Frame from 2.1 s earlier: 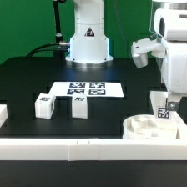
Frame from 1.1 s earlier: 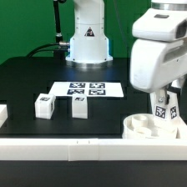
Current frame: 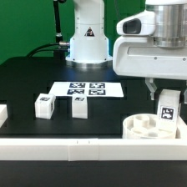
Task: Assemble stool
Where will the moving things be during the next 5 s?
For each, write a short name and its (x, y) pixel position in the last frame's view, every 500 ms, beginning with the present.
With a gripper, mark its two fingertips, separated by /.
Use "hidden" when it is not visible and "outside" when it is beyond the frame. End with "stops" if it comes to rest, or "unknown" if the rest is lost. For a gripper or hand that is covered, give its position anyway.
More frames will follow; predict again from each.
white tagged stool leg: (168, 112) (170, 112) (173, 113) stops
gripper: (161, 100)/(180, 102) (166, 99)/(180, 103) (170, 98)/(178, 105) (178, 99)/(176, 106) (181, 93)/(176, 106) (167, 70)/(165, 80) (165, 75)/(165, 85) (115, 77)/(115, 86) (112, 81)/(123, 88) (106, 87)/(133, 90) (98, 93)/(131, 90)

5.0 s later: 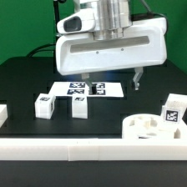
white tagged stool leg: (80, 106) (80, 106) (80, 106) (80, 106) (80, 106) (80, 106) (80, 106) (81, 105) (86, 102) (97, 90) (104, 81)
gripper: (98, 93)/(131, 90) (61, 103)/(92, 101) (68, 101)/(98, 99) (68, 99)/(97, 97) (68, 104)/(97, 105) (68, 106)/(96, 107) (68, 104)/(95, 106) (74, 108)/(91, 109) (80, 101)/(94, 102) (92, 85)/(107, 86) (95, 84)/(110, 85)

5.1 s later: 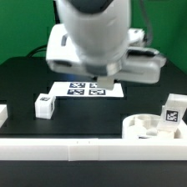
white tagged stool leg: (106, 80) (117, 79) (126, 83) (129, 89) (132, 93) (136, 93) (139, 94) (136, 103) (139, 99) (142, 98) (141, 102)
gripper: (99, 79)/(114, 81) (107, 83)/(124, 84) (118, 79)/(135, 79) (124, 85)/(142, 85) (125, 86)/(143, 86) (127, 86)/(144, 86) (131, 87)/(148, 87) (128, 95)/(145, 96) (130, 93)/(147, 94) (134, 87)/(151, 88) (133, 94)/(149, 95)

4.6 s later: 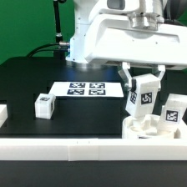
white tagged stool leg: (143, 98) (140, 103) (139, 107) (140, 110) stops
gripper: (135, 89)/(151, 90) (133, 94)/(149, 95) (132, 102)/(148, 103) (128, 102)/(149, 103) (129, 79)/(162, 80) (129, 74)/(162, 75) (133, 80)/(165, 78) (139, 82)/(169, 77) (140, 84)/(160, 76) (147, 91)/(147, 79) (148, 96)/(133, 82)

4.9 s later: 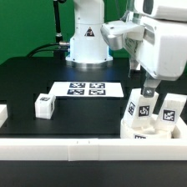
round white stool seat: (146, 129) (146, 129) (146, 129) (144, 129) (142, 130) (141, 130) (142, 130) (144, 130) (147, 129) stops
white tagged stool leg: (170, 113) (170, 113) (170, 113) (168, 113) (166, 114) (164, 115) (165, 115) (166, 116) (169, 116) (172, 115) (171, 115)
white tagged stool leg: (140, 110) (140, 110) (140, 110) (139, 110) (137, 111) (134, 112) (131, 111) (128, 112) (131, 111) (132, 111) (130, 111)
gripper: (146, 94)/(135, 80) (145, 102)/(131, 87) (137, 99)/(130, 91) (133, 98)/(133, 91) (125, 97)/(136, 93) (125, 95)/(142, 94) (126, 93)/(144, 96) (129, 95)/(143, 99) (139, 95)/(145, 101) (144, 93)/(141, 100) (142, 77)/(144, 86)

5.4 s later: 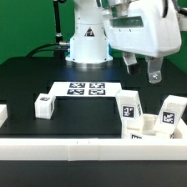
white tagged stool leg: (171, 115) (171, 115) (171, 115) (171, 115) (171, 115) (171, 115) (170, 115) (170, 115) (171, 115) (171, 110) (168, 105)
white tagged stool leg: (130, 110) (130, 110) (130, 110) (130, 110) (130, 110) (130, 110) (130, 111) (131, 111) (134, 112) (142, 112) (148, 112)
gripper: (135, 75)/(153, 81) (127, 81)/(162, 82) (124, 84)/(163, 80) (118, 92)/(148, 83) (116, 95)/(133, 85) (120, 102)/(136, 91) (120, 105)/(135, 96) (123, 103)/(133, 98) (120, 102)/(136, 99) (133, 100)/(152, 101) (150, 99)/(165, 102)

